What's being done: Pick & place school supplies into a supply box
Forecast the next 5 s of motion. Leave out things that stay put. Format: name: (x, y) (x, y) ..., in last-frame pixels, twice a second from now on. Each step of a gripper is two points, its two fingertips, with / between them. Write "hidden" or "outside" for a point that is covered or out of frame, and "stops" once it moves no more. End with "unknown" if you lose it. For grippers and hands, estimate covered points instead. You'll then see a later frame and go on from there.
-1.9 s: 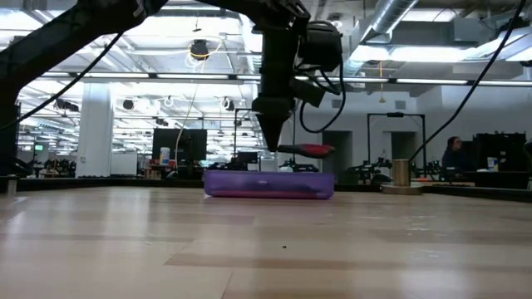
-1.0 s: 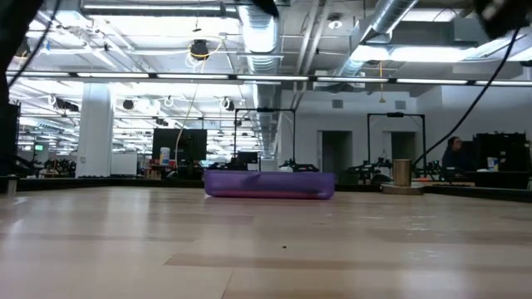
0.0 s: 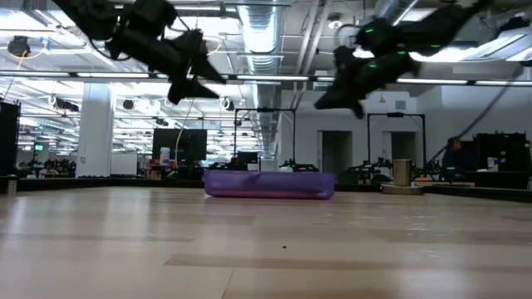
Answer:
robot's left gripper: (222, 92)/(228, 79) (202, 108)/(208, 99) (200, 131)/(206, 124) (206, 147)/(212, 141) stops
robot's right gripper: (315, 107)/(315, 107) (281, 129)/(281, 130) (273, 150)/(272, 151) (279, 155)/(280, 155) (279, 172)/(280, 172) (280, 179)/(280, 179) (278, 182)/(278, 183) (278, 183)/(278, 184) (278, 184)/(278, 184) (280, 178)/(280, 178) (281, 172)/(281, 172)

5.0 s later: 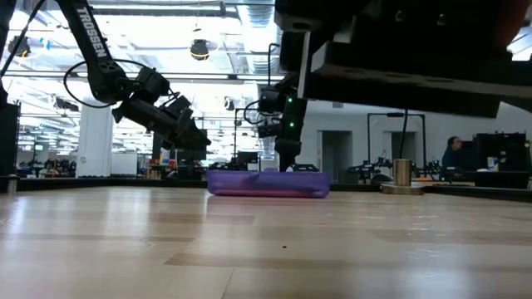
purple translucent supply box: (269, 184) (267, 181) (266, 178) (265, 176) (265, 173) (266, 170) (266, 167) (267, 164) (268, 169) (268, 177) (269, 184)
robot's right gripper: (281, 172)/(281, 172) (283, 166)/(283, 166) (282, 156)/(282, 156) (280, 154)/(280, 154) (285, 149)/(285, 149) (287, 137)/(287, 137) (287, 127)/(287, 127) (290, 124)/(290, 124) (292, 109)/(292, 109) (287, 104)/(287, 104) (311, 117)/(311, 117)

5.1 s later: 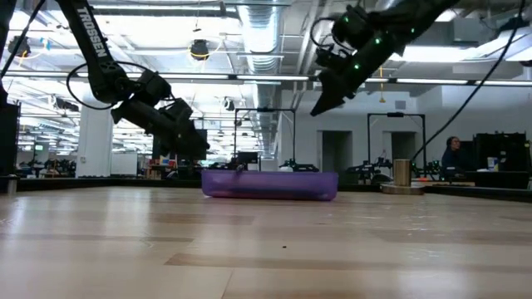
purple translucent supply box: (269, 185) (269, 185) (269, 185) (269, 185) (269, 185) (269, 185) (271, 185) (272, 182) (272, 178) (271, 175) (270, 171)
robot's left gripper: (204, 153)/(210, 147) (211, 153)/(216, 145) (211, 152)/(216, 146) (211, 152)/(217, 145) (211, 152)/(217, 145) (211, 151)/(217, 145) (211, 151)/(217, 145) (210, 152)/(217, 146) (210, 152)/(216, 146) (207, 150)/(214, 141) (231, 164)/(236, 151)
robot's right gripper: (311, 115)/(311, 115) (288, 143)/(289, 144) (284, 162)/(285, 163) (291, 180)/(292, 181) (285, 178)/(286, 179) (288, 184)/(288, 184) (289, 185)/(289, 185) (288, 164)/(288, 164) (286, 157)/(286, 157) (286, 148)/(286, 147) (284, 140)/(284, 140)

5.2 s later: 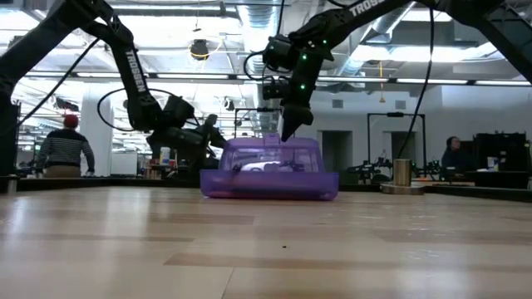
purple translucent supply box: (269, 170) (278, 168) (286, 166) (292, 165) (291, 165) (291, 164) (291, 163) (293, 160) (293, 153) (296, 154) (298, 162)
red-handled scissors: (286, 189) (297, 189) (307, 189) (316, 189) (314, 189) (313, 189) (313, 189) (313, 189) (313, 189) (313, 189) hidden
robot's left gripper: (234, 164)/(239, 150) (243, 167)/(248, 153) (252, 166)/(256, 151) (254, 165)/(258, 151) (257, 164)/(260, 149) (258, 162)/(261, 148) (261, 155)/(261, 140) (264, 150)/(263, 134) (271, 133)/(263, 115) (277, 122)/(264, 102) (277, 117)/(261, 95)
robot's right gripper: (282, 139)/(282, 139) (280, 135)/(280, 135) (280, 121)/(280, 121) (281, 123)/(281, 123) (284, 126)/(283, 124) (294, 84)/(294, 85) (323, 98)/(324, 99) (332, 122)/(334, 122) (332, 121)/(335, 122) (333, 122)/(335, 122) (335, 105)/(337, 106)

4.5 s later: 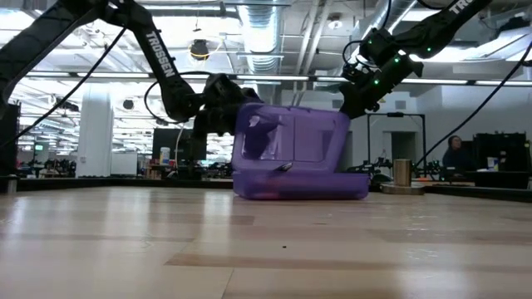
purple translucent supply box: (296, 154) (298, 162) (299, 171) (300, 176) (300, 176) (300, 176) (301, 177) (301, 178) (301, 178) (301, 181) (316, 180)
robot's left gripper: (277, 122)/(264, 102) (277, 117)/(261, 95) (269, 112)/(251, 89) (258, 74)/(241, 54) (250, 111)/(252, 105) (250, 113)/(252, 106) (250, 113)/(251, 106) (253, 112)/(253, 105) (259, 110)/(258, 104) (256, 164)/(254, 158) (259, 91)/(255, 80)
robot's right gripper: (333, 122)/(335, 122) (335, 105)/(337, 106) (314, 83)/(313, 86) (302, 140)/(302, 140) (284, 151)/(284, 151) (281, 173)/(281, 173) (290, 169)/(290, 169) (291, 146)/(291, 146) (305, 143)/(305, 143) (313, 184)/(313, 184) (304, 84)/(304, 84)

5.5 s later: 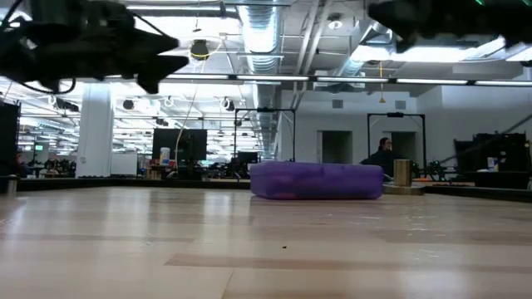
robot's left gripper: (191, 56)/(182, 41) (151, 77)/(133, 63) (110, 58)/(75, 39) (111, 64)/(66, 45) (119, 104)/(83, 92) (57, 23)/outside (59, 25)/outside stops
robot's right gripper: (362, 13)/(362, 13) (408, 41)/(408, 41) (431, 65)/(431, 65) (438, 64)/(438, 64) (439, 65)/(439, 65) (439, 66)/(439, 66) stops

